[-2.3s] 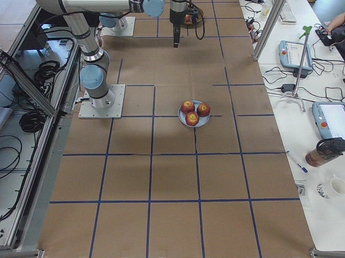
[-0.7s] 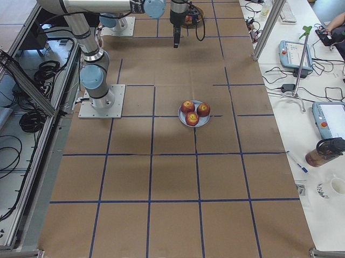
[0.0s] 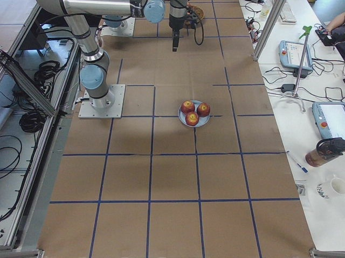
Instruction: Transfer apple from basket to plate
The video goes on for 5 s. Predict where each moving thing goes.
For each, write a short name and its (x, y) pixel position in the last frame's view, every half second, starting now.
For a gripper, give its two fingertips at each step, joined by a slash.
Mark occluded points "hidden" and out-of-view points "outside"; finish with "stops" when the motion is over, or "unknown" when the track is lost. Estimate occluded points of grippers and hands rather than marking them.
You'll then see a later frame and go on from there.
red-yellow apple: (187, 18) hidden hidden hidden hidden hidden hidden hidden hidden (191, 48) (191, 51)
robot's left gripper: (182, 2)/(180, 8) (185, 6)/(182, 11) (190, 10)/(185, 15) (192, 12)/(186, 17) (189, 14)/(184, 19) (189, 17)/(185, 21) (189, 16)/(186, 19) (191, 15)/(188, 18) (194, 30)/(192, 34) (194, 47)/(192, 51) (193, 51)/(190, 56)

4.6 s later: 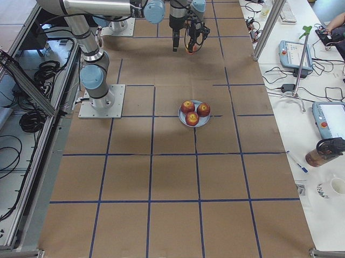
red-yellow apple: (191, 48) (191, 51) (191, 54) stops
robot's left gripper: (193, 48)/(191, 53) (193, 52)/(190, 56) (194, 54)/(191, 58) (194, 54)/(191, 59) (197, 46)/(193, 53) (194, 18)/(192, 24) outside/(181, 2) outside stops
robot's right gripper: (175, 41)/(175, 51) (175, 41)/(175, 51) (175, 41)/(175, 51) (175, 41)/(175, 51) (175, 41)/(175, 51) (177, 40)/(177, 50) (182, 38)/(181, 49) (189, 33)/(189, 42) (193, 34)/(192, 43) (193, 41)/(192, 49) (191, 48)/(190, 57)

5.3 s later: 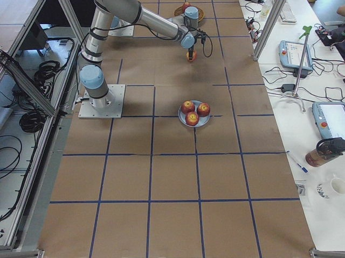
red-yellow apple: (191, 55) (191, 56) (192, 54) (196, 49) (200, 50) (201, 71) (196, 95) (196, 102) (196, 106) stops
robot's right gripper: (192, 52)/(191, 60) (193, 53)/(192, 61) (193, 54)/(193, 60) (196, 46)/(196, 51) (201, 48)/(201, 53) (202, 71)/(203, 78) (196, 94)/(198, 102) (193, 102)/(196, 110) (195, 104)/(197, 112) (195, 101)/(198, 111) (198, 96)/(202, 108)

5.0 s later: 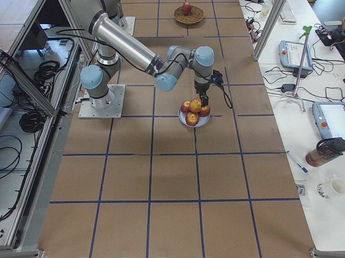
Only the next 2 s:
robot's right gripper: (198, 94)/(202, 107) (196, 66)/(200, 79) (184, 36)/(186, 48) (178, 35)/(179, 46) (179, 38)/(180, 48)

